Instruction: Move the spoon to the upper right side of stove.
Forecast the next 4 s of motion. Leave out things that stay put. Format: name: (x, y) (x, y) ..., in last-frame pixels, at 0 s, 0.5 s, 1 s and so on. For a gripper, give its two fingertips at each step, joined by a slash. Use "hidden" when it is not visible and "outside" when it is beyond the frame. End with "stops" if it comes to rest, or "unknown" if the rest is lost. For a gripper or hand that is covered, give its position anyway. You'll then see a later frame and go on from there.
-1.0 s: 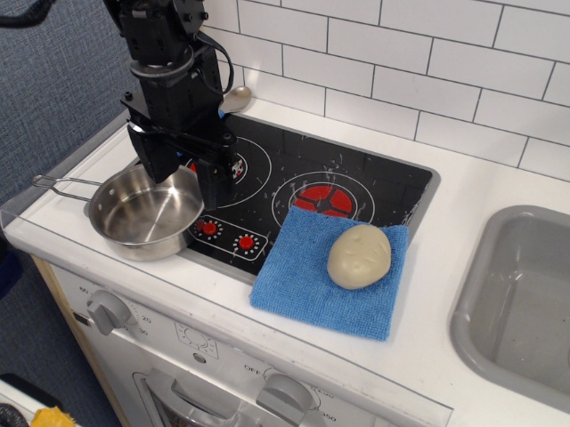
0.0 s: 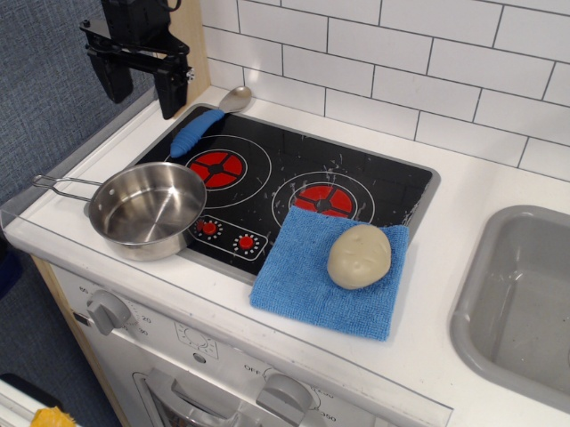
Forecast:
spoon with blue handle: (208, 122) (208, 122) (208, 122) (205, 122) (201, 109) (257, 132) (313, 155) (368, 178) (379, 182)
black robot gripper: (119, 101)/(170, 118) (140, 129)/(187, 140) (160, 143)/(206, 152) (169, 142)/(199, 149) (171, 125)/(199, 133) (222, 148)/(260, 160) (274, 170)/(321, 187) (325, 192)/(382, 214) (328, 162)/(392, 184)

